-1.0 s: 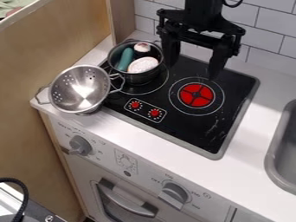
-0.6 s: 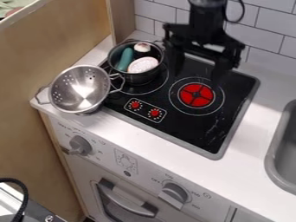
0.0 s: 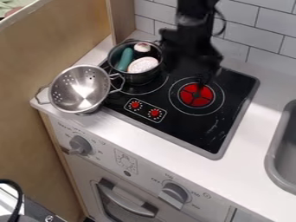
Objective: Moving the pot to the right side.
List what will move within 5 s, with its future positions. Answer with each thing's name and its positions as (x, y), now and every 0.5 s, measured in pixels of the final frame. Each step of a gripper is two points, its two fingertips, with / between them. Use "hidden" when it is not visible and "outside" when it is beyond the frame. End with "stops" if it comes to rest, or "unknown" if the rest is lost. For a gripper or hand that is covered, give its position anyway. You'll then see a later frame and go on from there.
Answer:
steel pot with toy food: (136, 63) (136, 63) (136, 63) (136, 63) (136, 63) (135, 68) (138, 71) (138, 72) (141, 73) (144, 74) (149, 75)
black robot gripper: (167, 72)/(200, 89) (154, 66)/(181, 85) (144, 63)/(169, 83) (141, 65)/(166, 85) (140, 66)/(164, 86) (139, 75)/(164, 93) (144, 81)/(171, 99) (148, 81)/(175, 99) (153, 83)/(178, 99) (158, 84)/(180, 98) (163, 85)/(182, 96)

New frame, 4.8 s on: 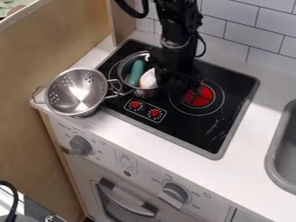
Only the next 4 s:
steel pot with toy food: (146, 75) (152, 76) (158, 77) (172, 77) (186, 79) (192, 83) (197, 87) (199, 89) (199, 89)
black robot gripper: (160, 85)/(181, 97) (168, 86)/(182, 94) (175, 86)/(183, 91) (192, 88)/(197, 92) (206, 91)/(215, 97) (207, 92)/(225, 104) (209, 94)/(235, 112) (194, 84)/(225, 103) (163, 69)/(192, 89)

